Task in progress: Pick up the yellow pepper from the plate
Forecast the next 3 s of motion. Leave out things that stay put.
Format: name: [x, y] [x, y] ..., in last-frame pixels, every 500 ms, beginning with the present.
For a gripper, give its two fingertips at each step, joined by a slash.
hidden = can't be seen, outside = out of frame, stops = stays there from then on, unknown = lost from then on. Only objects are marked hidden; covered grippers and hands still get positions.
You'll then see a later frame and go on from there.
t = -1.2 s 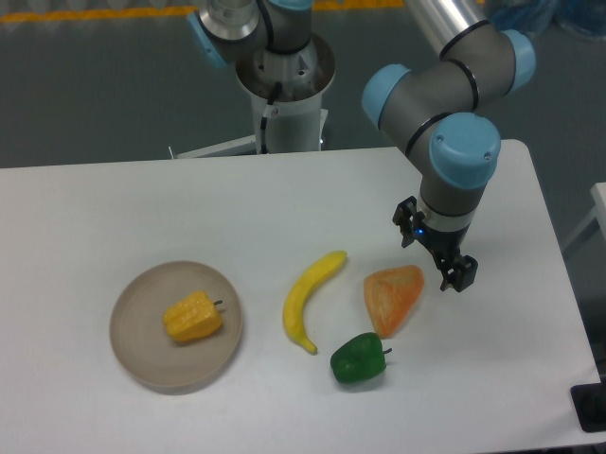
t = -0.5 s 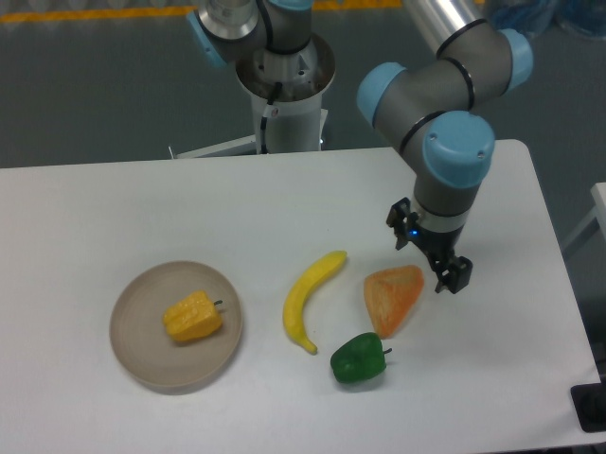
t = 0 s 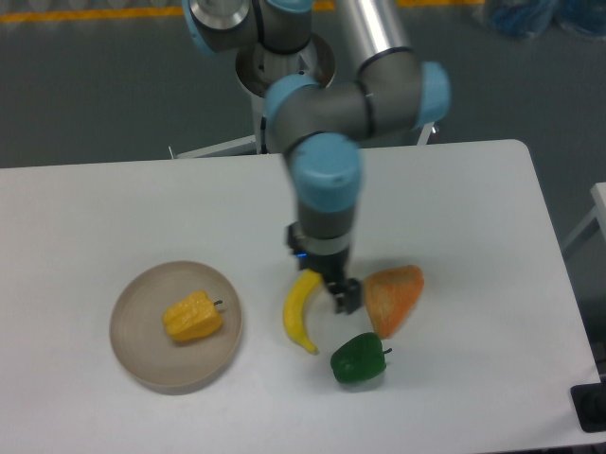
yellow pepper: [193, 317] [193, 317] [193, 317] [193, 318] [219, 316] [296, 299] [352, 284]
gripper: [342, 306]/[307, 267] [244, 324]/[217, 284] [214, 327]/[188, 289] [210, 330]/[184, 292] [216, 313]/[209, 305] [306, 295]/[298, 288] [395, 267]/[386, 260]

